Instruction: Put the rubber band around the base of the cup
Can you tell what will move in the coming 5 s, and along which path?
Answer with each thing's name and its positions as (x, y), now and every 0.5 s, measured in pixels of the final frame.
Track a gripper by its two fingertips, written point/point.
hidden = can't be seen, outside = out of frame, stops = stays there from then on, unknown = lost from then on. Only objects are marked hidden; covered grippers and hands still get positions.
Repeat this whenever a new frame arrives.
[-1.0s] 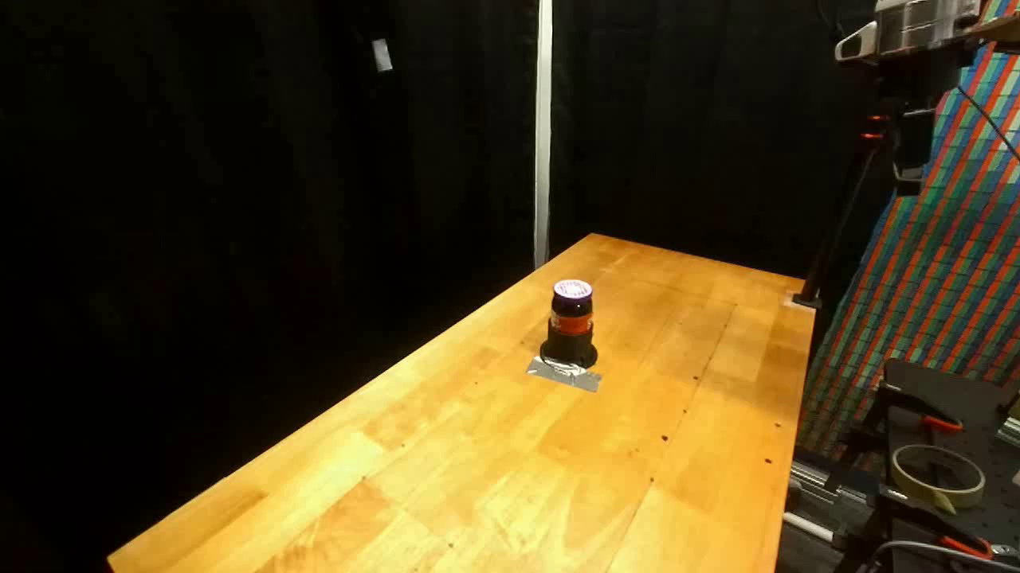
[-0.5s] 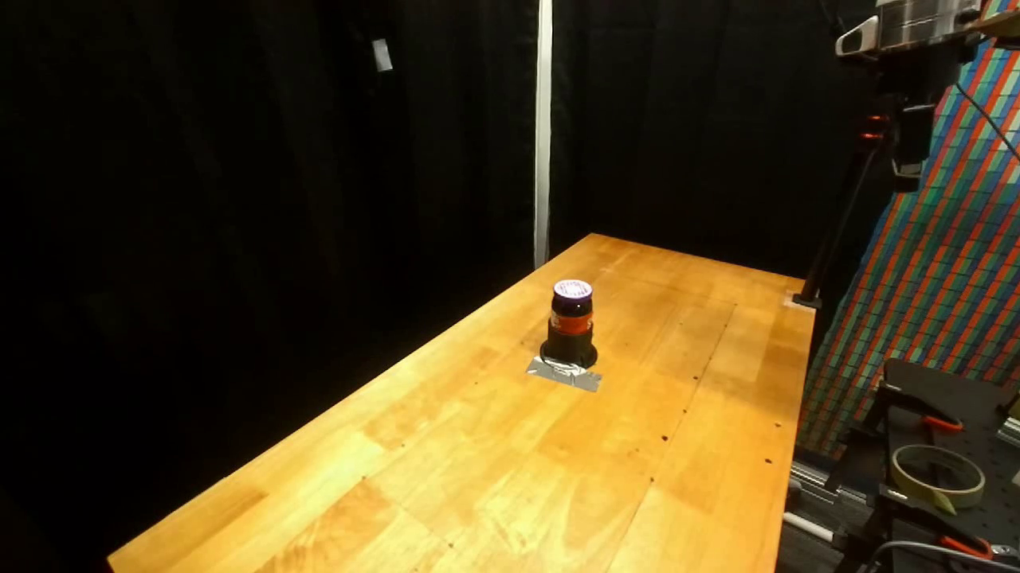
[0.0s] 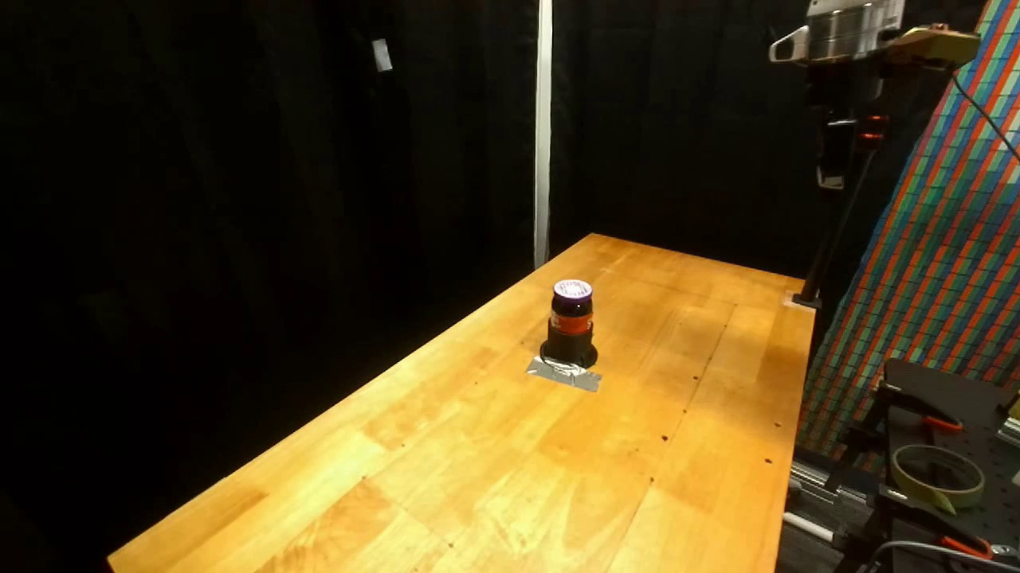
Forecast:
thin rubber band: (829, 175) (700, 209) (621, 230) (573, 255) (557, 270) (554, 282) (561, 290) (568, 297) stops
gripper: (833, 178)/(836, 199) (701, 212)/(695, 233) (627, 227)/(614, 245) (583, 250)/(568, 269) (564, 265)/(550, 285) (558, 278)/(544, 299) (568, 286)/(555, 307) (579, 300)/(570, 320) (576, 295)/(568, 313) (582, 290)/(575, 307) (597, 296)/(590, 313)

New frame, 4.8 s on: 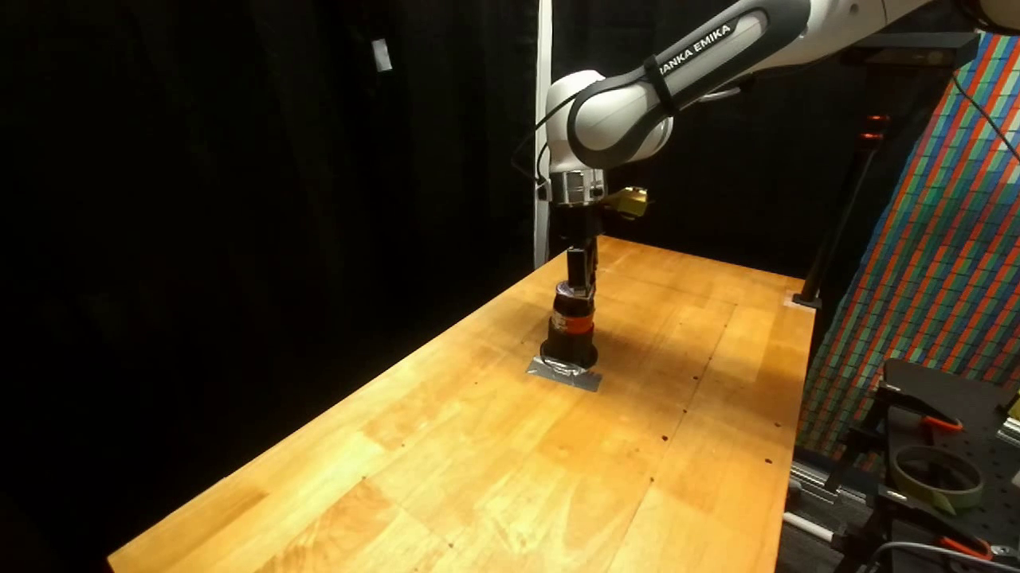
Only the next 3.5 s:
thin rubber band: (572, 290) (577, 301) (572, 307) (568, 310) (569, 310) (578, 310) (584, 314) (589, 311)
gripper: (591, 291)/(584, 308) (599, 304)/(594, 321) (589, 309)/(583, 328) (579, 308)/(568, 329) (575, 305)/(560, 328) (607, 308)/(595, 330) (617, 322)/(611, 336) (624, 323)/(623, 325)

